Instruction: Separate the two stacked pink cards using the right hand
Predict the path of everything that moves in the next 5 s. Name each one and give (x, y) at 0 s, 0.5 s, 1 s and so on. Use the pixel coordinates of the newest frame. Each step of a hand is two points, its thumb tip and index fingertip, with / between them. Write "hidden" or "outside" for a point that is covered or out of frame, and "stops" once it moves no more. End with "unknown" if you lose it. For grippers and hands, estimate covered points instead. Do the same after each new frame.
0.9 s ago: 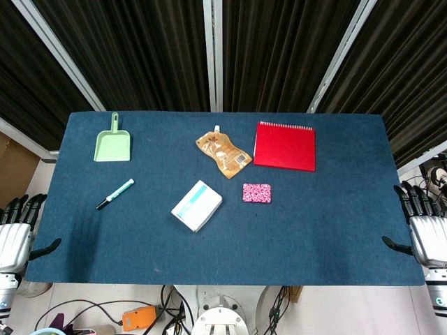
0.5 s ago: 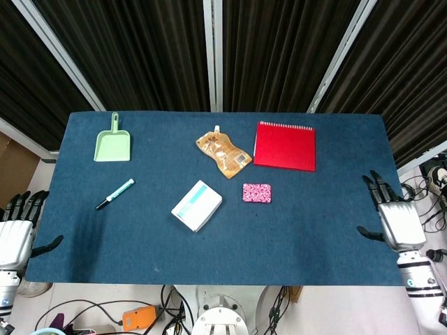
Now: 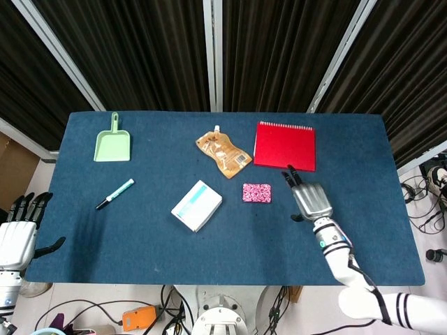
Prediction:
pink patterned card: (257, 193) (257, 193) (257, 193) (257, 193) (257, 193) (257, 192) (257, 193) (263, 200) (261, 233) stops
right hand: (291, 216)/(282, 172) (267, 212)/(259, 175) (262, 211)/(257, 177) (259, 208)/(255, 177) (258, 206)/(254, 177) (257, 205)/(254, 176) (259, 205)/(255, 177) (266, 213)/(260, 184) (267, 246)/(254, 219) (270, 246)/(253, 219) (270, 214)/(262, 180)

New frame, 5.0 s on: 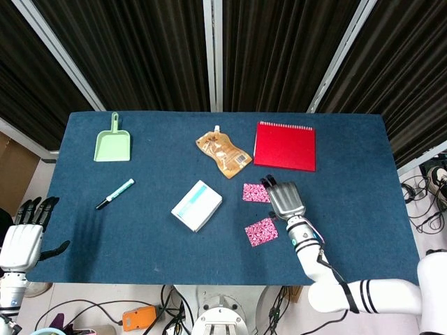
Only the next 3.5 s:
pink patterned card: (257, 193) (257, 193) (257, 193) (257, 193) (257, 192) (257, 190) (278, 189) (301, 204)
right hand: (270, 214)/(262, 180) (256, 208)/(252, 177) (258, 207)/(255, 177) (257, 206)/(255, 177) (257, 205)/(255, 177) (258, 204)/(255, 175) (280, 203)/(277, 173) (302, 217)/(299, 188)

